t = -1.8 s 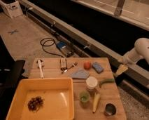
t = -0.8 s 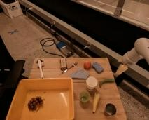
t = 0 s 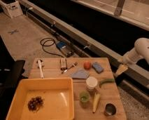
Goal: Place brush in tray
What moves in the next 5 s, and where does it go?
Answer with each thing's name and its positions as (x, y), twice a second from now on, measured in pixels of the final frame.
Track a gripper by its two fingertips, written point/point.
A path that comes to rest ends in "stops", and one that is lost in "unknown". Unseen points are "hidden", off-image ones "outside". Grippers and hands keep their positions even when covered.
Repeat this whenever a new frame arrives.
robot's right gripper: (117, 74)/(118, 62) (118, 74)/(119, 61) (116, 65)/(114, 52) (108, 65)/(105, 51) (108, 64)/(104, 51) (96, 64)/(90, 51) (81, 66)/(73, 54) (74, 69)/(64, 58) (72, 69)/(61, 60) (62, 70)/(50, 63) (57, 69)/(44, 64)

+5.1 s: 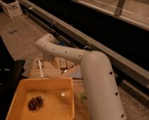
robot's right gripper: (57, 69)/(44, 64) (56, 68)/(44, 64) (56, 66)/(43, 63) (55, 67)/(43, 62) (56, 67)/(43, 62) (50, 70)/(37, 67) (47, 72)/(35, 71) (44, 72)/(39, 71) (43, 74)/(40, 74) (43, 73)/(39, 72) (44, 67)/(40, 67)

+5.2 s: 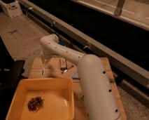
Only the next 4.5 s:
white dish brush: (44, 65) (44, 60) (42, 68) (40, 73) (40, 75) (39, 82) (39, 93) (43, 99) (46, 102) (51, 105)
robot's right gripper: (47, 65)/(43, 64) (47, 61)/(43, 60) (45, 67)/(41, 66) (44, 72)/(39, 71) (44, 72)/(39, 71) (39, 77)/(34, 76) (41, 88)/(36, 88) (49, 96)/(44, 95) (55, 100)/(43, 95) (59, 102)/(42, 93)

